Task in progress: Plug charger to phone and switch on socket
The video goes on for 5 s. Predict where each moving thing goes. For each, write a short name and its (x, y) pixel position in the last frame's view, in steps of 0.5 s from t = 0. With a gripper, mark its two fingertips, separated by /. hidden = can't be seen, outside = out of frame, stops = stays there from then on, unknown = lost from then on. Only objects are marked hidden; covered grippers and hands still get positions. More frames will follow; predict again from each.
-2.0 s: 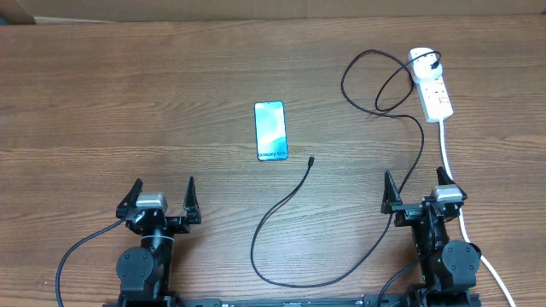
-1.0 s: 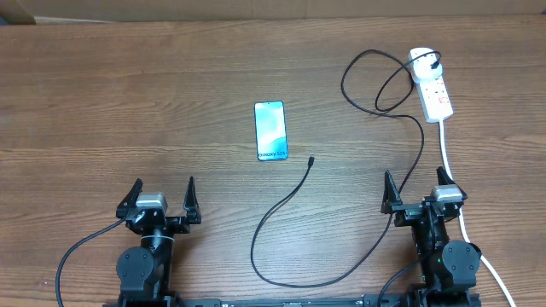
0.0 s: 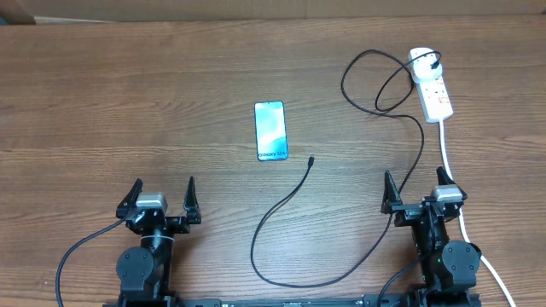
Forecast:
robot's left gripper: (142, 181)/(189, 180) (177, 176)/(212, 184) (152, 160)/(194, 184) (168, 107)/(215, 118) (205, 106)/(259, 102) (242, 110)/(287, 107) (251, 98)/(292, 91) (252, 110)/(291, 103) (249, 118)/(287, 112) (251, 132)/(287, 127) (249, 135)/(285, 128)

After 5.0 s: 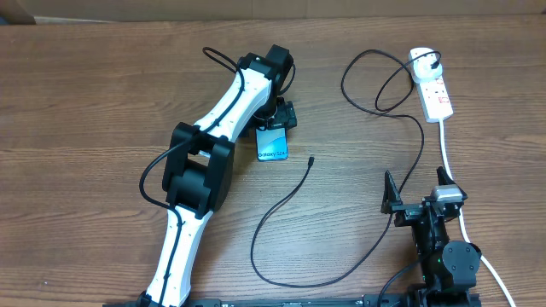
blue-screen smartphone: (271, 130) (268, 131) (268, 132) (269, 135) (271, 138) (272, 122) (273, 102) (270, 91) (262, 93) (266, 96) (275, 98)
robot's left gripper: (249, 135)/(285, 128) (251, 134)/(282, 128) (252, 133)/(281, 128) (253, 134)/(280, 128) (257, 139)/(282, 130) (266, 136)/(288, 121) (280, 115)/(291, 89) (259, 93)/(259, 64) (256, 99)/(255, 70) (260, 101)/(260, 73) (276, 107)/(278, 80)
robot's right gripper: (389, 173)/(437, 169) (389, 173)/(437, 169) (389, 173)/(437, 169) (389, 173)/(436, 169) (389, 173)/(437, 169) (389, 173)/(437, 169) (389, 173)/(437, 169) (389, 173)/(437, 169) (365, 185)/(408, 167) (347, 220)/(377, 178) (349, 176)/(359, 131)

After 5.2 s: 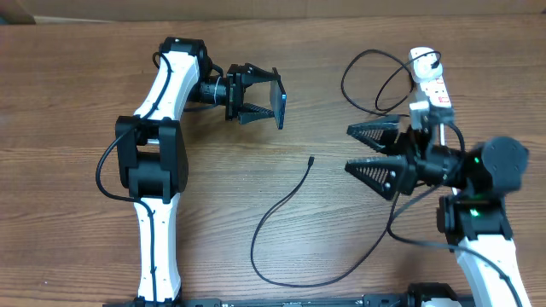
blue-screen smartphone: (278, 99) (278, 99) (278, 99) (278, 100) (287, 107) (297, 115) stops
robot's left gripper: (276, 107)/(278, 80) (276, 107)/(278, 80) (276, 108)/(278, 80) (276, 108)/(278, 80) (300, 124)/(306, 96) stops
robot's right gripper: (346, 161)/(348, 127) (345, 131)/(350, 119) (362, 139)/(387, 160) (329, 130)/(364, 134) (294, 120)/(331, 121) (292, 122)/(325, 124) (298, 115)/(324, 120) (300, 116)/(318, 119) (299, 116)/(316, 118) (301, 115)/(312, 116) (300, 116)/(310, 118)

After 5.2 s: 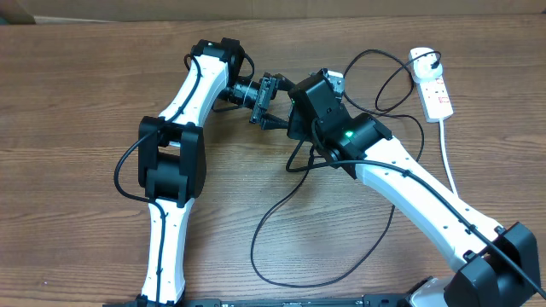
blue-screen smartphone: (297, 114) (297, 114) (297, 114) (302, 112) (326, 103) (328, 102) (319, 101) (308, 95) (291, 87) (281, 81) (274, 84)
robot's left gripper: (298, 122)/(307, 95) (297, 123)/(307, 97) (297, 124)/(307, 96) (297, 124)/(310, 85) (280, 101)/(295, 69) (214, 97)/(254, 86) (167, 158)/(219, 155) (179, 168)/(224, 162) (218, 120)/(250, 100) (253, 112)/(267, 77) (262, 97)/(266, 67)
robot's right gripper: (301, 116)/(310, 118) (301, 116)/(309, 118) (304, 117)/(307, 118) (306, 118)/(306, 118) (333, 109)/(333, 109) (341, 103)/(341, 103) (333, 105)/(333, 105) (322, 98)/(322, 98) (311, 92)/(311, 92) (299, 80)/(299, 80) (287, 88)/(287, 88)

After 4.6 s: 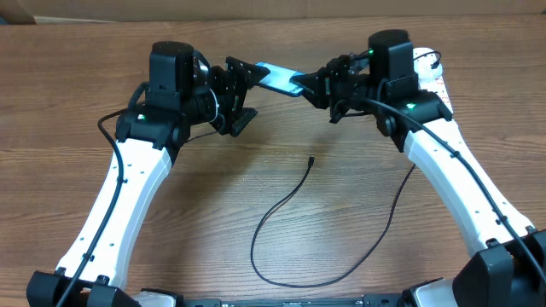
blue-screen smartphone: (279, 79) (273, 85) (269, 87) (264, 89) (262, 85) (265, 84) (228, 95) (195, 128) (186, 145) (186, 150) (186, 151)
robot's left gripper: (256, 109)/(267, 74) (262, 97)/(265, 66) (261, 95)/(263, 66) (262, 91)/(262, 71) (262, 85)/(262, 81) (259, 82)/(259, 82) (231, 93)/(231, 93) (200, 125)/(200, 125) (183, 149)/(183, 149) (187, 151)/(187, 150) (187, 151)/(187, 151)
robot's right gripper: (293, 84)/(293, 84) (287, 88)/(287, 88) (279, 91)/(279, 91) (276, 93)/(276, 93) (277, 90)/(277, 90) (270, 76)/(278, 111) (285, 108)/(310, 141) (319, 120)/(355, 140) (323, 142)/(343, 152) (306, 158)/(321, 169) (306, 163)/(315, 169)

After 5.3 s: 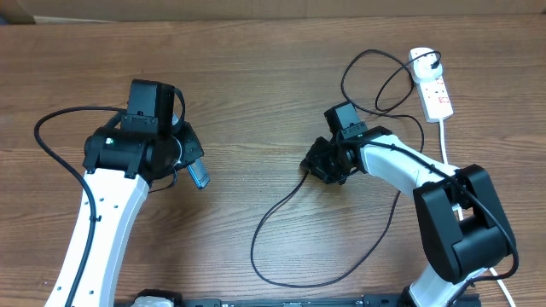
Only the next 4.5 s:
blue-screen smartphone: (187, 151) (187, 151) (187, 151) (187, 151) (187, 151) (187, 151) (196, 147) (207, 134) (203, 123) (197, 122)
robot's left gripper: (187, 151)/(187, 151) (188, 151)/(188, 151) (188, 151)/(188, 151) (188, 151)/(188, 151) (188, 151)/(188, 151) (188, 151)/(188, 151) (194, 148)/(195, 148) (218, 136)/(219, 136) (199, 119)/(199, 119) (202, 122)/(202, 122)
robot's right gripper: (304, 166)/(313, 172) (308, 166)/(315, 170) (308, 164)/(313, 168) (307, 166)/(312, 170) (307, 164)/(312, 167) (310, 166)/(310, 166) (303, 166)/(303, 166) (285, 167)/(285, 167) (284, 174)/(284, 174) (306, 160)/(313, 163)

